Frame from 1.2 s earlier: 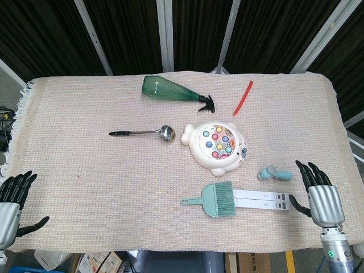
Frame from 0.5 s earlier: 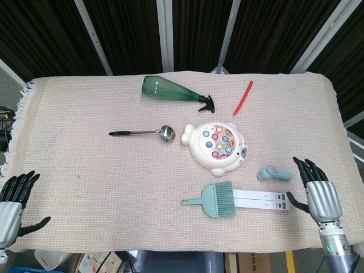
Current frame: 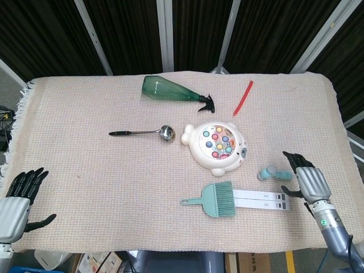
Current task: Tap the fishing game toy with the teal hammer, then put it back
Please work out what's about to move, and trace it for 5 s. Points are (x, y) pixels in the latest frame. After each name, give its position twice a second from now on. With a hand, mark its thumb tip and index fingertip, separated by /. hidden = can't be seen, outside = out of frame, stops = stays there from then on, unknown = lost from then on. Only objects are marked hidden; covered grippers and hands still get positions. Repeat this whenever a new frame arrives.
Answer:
teal toy hammer: (274, 173) (274, 173) (274, 173) (274, 173) (274, 176) (275, 173) (272, 170) (259, 158) (242, 148) (238, 145) (234, 144)
left robot hand: (56, 214)/(48, 171) (58, 214)/(52, 170) (60, 213)/(54, 169) (60, 213)/(54, 169) (61, 213)/(55, 169) (62, 212)/(56, 169) (63, 212)/(57, 169) (65, 211)/(60, 168) stops
right robot hand: (282, 186)/(283, 152) (276, 184)/(274, 159) (274, 184)/(272, 165) (272, 181)/(273, 167) (274, 180)/(272, 170) (273, 177)/(274, 167) (272, 174)/(273, 165) (258, 162)/(258, 153) (243, 151)/(240, 141) (239, 150)/(236, 140) (237, 149)/(232, 139)

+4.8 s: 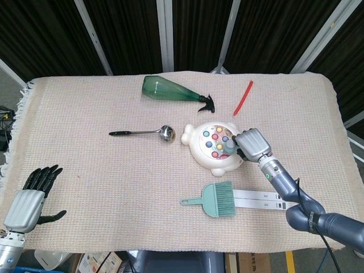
teal toy hammer: (236, 145) (231, 142) (231, 141) (239, 140) (255, 145) (270, 152) (275, 156) stops
right robot hand: (238, 150)/(234, 140) (234, 146)/(228, 136) (234, 145)/(229, 135) (242, 144)/(237, 134) (257, 149)/(254, 139) (270, 156)/(268, 147) (275, 160)/(274, 151) (276, 163)/(275, 153) (278, 165)/(274, 155) (278, 165)/(271, 146) (277, 163)/(270, 142)

